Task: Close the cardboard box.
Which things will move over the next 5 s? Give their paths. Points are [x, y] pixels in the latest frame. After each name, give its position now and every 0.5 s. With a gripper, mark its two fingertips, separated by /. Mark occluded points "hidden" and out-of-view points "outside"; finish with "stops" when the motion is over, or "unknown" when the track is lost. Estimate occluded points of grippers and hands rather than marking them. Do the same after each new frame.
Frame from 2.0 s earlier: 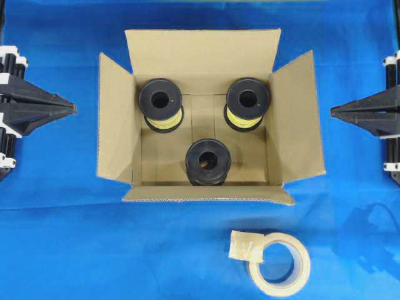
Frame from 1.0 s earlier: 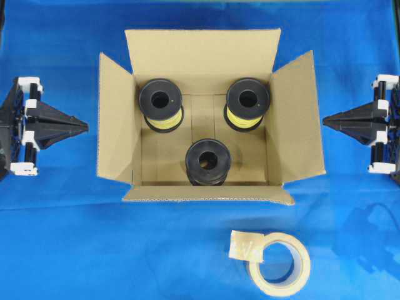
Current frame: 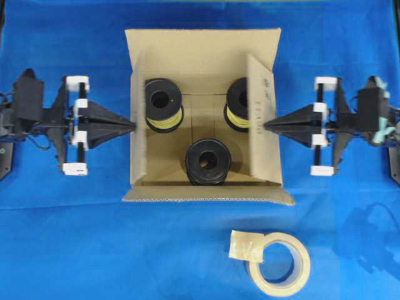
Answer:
cardboard box: [206, 117] [206, 117] [206, 117] [206, 116] [205, 112] [205, 109] stops
robot's left gripper: [135, 126]/[135, 129] [157, 125]/[157, 128] [175, 130]/[175, 133] [194, 97]/[195, 100] [222, 66]/[222, 69] stops
robot's right gripper: [265, 129]/[265, 124] [253, 130]/[253, 125] [242, 134]/[243, 129] [239, 134]/[240, 130] [239, 135]/[239, 131] [239, 137]/[239, 132] [238, 141]/[239, 136] [240, 144]/[240, 139] [288, 198]/[286, 192] [269, 244]/[266, 238] [260, 178]/[259, 172]

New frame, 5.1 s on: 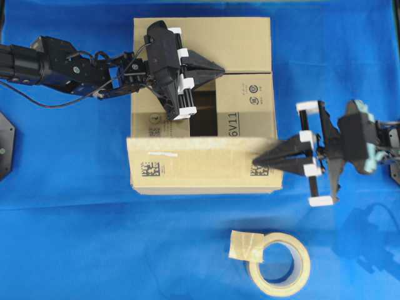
cardboard box: [205, 107] [205, 106] [205, 106] [205, 105] [205, 105] [205, 109] [205, 124] [206, 133] stops
robot's left gripper: [221, 68]/[222, 70] [221, 70]/[222, 72] [221, 56]/[222, 59] outside outside [201, 9]/[202, 12] [191, 53]/[191, 55] [174, 91]/[175, 93] [168, 114]/[168, 116] stops
robot's right gripper: [257, 166]/[256, 160] [249, 157]/[249, 152] [245, 156]/[246, 151] [244, 155]/[244, 150] [244, 152]/[244, 148] [244, 152]/[244, 147] [244, 149]/[244, 145] [249, 147]/[249, 142] [249, 145]/[249, 141] [248, 126]/[249, 122] [251, 126]/[251, 121]

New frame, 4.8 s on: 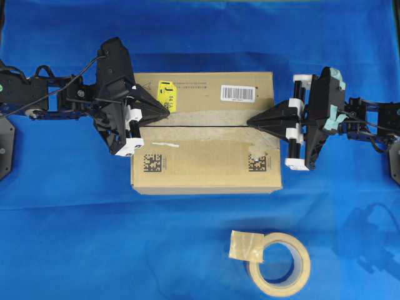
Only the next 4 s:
robot's left gripper: [166, 114]/[167, 117] [157, 113]/[157, 115] [149, 120]/[149, 123] [158, 126]/[158, 128] stops

